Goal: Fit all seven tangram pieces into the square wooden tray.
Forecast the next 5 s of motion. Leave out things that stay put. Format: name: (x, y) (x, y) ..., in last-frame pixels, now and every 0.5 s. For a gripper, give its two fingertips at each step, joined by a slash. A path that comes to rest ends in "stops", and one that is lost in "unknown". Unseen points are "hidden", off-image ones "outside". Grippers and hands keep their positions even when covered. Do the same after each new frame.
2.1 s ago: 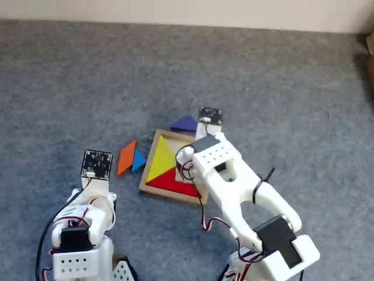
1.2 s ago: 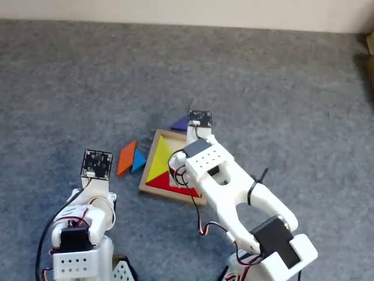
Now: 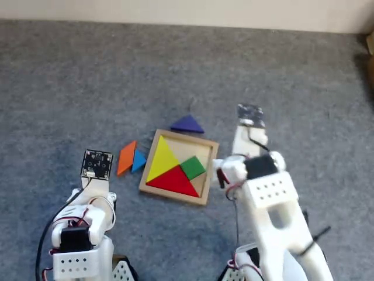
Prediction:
orange parallelogram piece: (127, 158) (127, 158) (127, 158) (127, 158) (127, 158) (127, 158) (127, 158) (127, 158) (122, 158) (118, 155) (126, 144)
left gripper: (98, 193)/(91, 193) (98, 193)/(91, 193) (100, 193)/(93, 192) (99, 189)/(92, 188) (93, 169)/(85, 167) (106, 158)/(87, 151) (126, 157)/(101, 149) (135, 156)/(111, 151) (131, 158)/(112, 153) (124, 158)/(112, 153) (130, 149)/(120, 140)
right gripper: (220, 170)/(239, 173) (240, 196)/(257, 197) (241, 201)/(257, 201) (240, 199)/(257, 199) (243, 198)/(259, 199) (245, 198)/(262, 199) stops

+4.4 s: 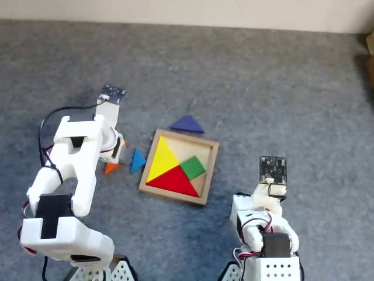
orange parallelogram piece: (116, 157) (124, 146) (132, 135) (160, 137) (182, 146) (184, 148) (184, 148) (183, 147) stops
left gripper: (123, 160)/(110, 155) (129, 151)/(118, 142) (134, 141)/(127, 130) (160, 144)/(157, 131) (180, 150)/(180, 137) (180, 146)/(178, 134) (178, 145)/(175, 134) (177, 143)/(173, 133) (169, 135)/(163, 125) (164, 128)/(157, 118) (149, 151)/(138, 138)

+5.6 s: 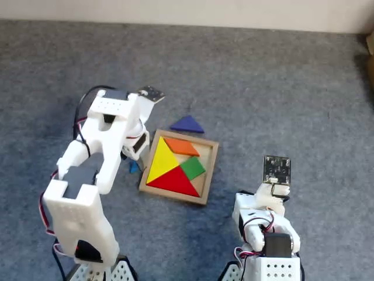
small blue triangle piece: (136, 163) (136, 147) (136, 147) (136, 147) (136, 147) hidden hidden hidden hidden hidden (182, 156)
left gripper: (143, 171)/(125, 156) (132, 161)/(121, 148) (132, 161)/(122, 144) (136, 161)/(126, 140) (138, 158)/(130, 139) (136, 153)/(132, 140) (142, 155)/(138, 142) (176, 163)/(174, 151) (176, 160)/(172, 149) (177, 157)/(171, 146) (177, 153)/(170, 143)

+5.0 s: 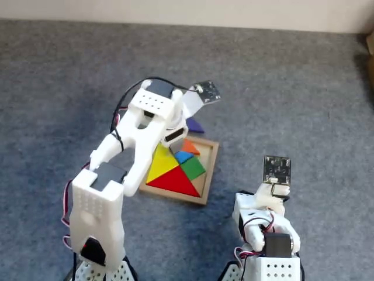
left gripper: (177, 153)/(170, 143) (181, 148)/(174, 138) (187, 147)/(179, 138) (185, 147)/(176, 138) (182, 143)/(173, 133) (190, 137)/(178, 124) (197, 130)/(183, 116) (196, 133)/(185, 117) (195, 135)/(187, 117) (194, 131)/(187, 117) (195, 131)/(188, 116)

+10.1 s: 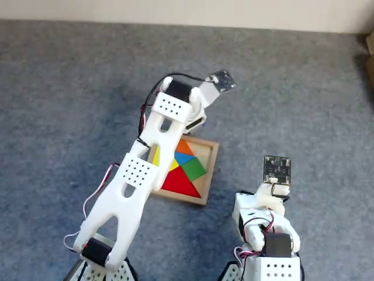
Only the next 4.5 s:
purple triangle piece: (189, 122) hidden hidden hidden hidden (185, 158) (188, 162) (188, 164) (188, 162) (187, 161)
left gripper: (193, 128)/(185, 116) (195, 131)/(187, 119) (193, 122)/(186, 110) (190, 137)/(187, 123) (187, 151)/(188, 137) (185, 164)/(188, 149) (188, 168)/(192, 153) (190, 169)/(192, 149) (187, 152)/(187, 134) (178, 145)/(175, 127)

